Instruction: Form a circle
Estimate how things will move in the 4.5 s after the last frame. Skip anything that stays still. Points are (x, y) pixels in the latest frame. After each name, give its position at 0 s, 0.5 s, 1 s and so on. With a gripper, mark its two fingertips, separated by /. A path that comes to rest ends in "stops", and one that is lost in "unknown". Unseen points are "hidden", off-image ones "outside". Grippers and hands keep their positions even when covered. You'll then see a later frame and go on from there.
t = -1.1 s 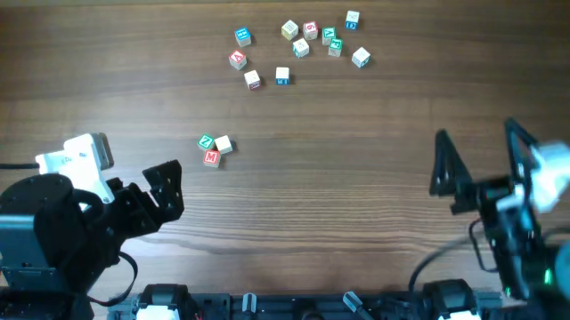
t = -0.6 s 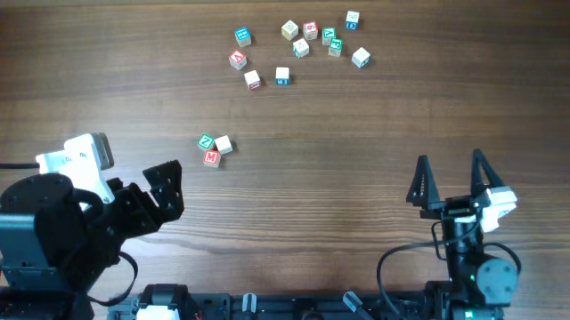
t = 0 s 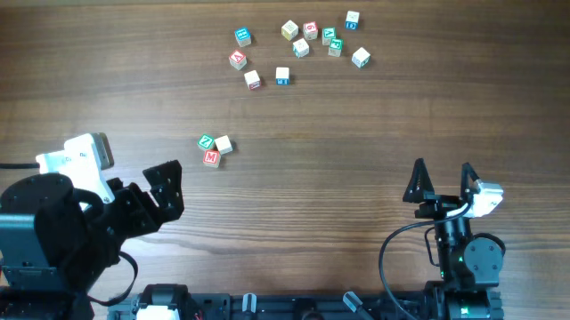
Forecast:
robot's left gripper: (123, 180)/(177, 166) (122, 181)/(176, 166) (135, 191)/(184, 187) (156, 166)/(205, 171) (161, 167)/(209, 174) stops

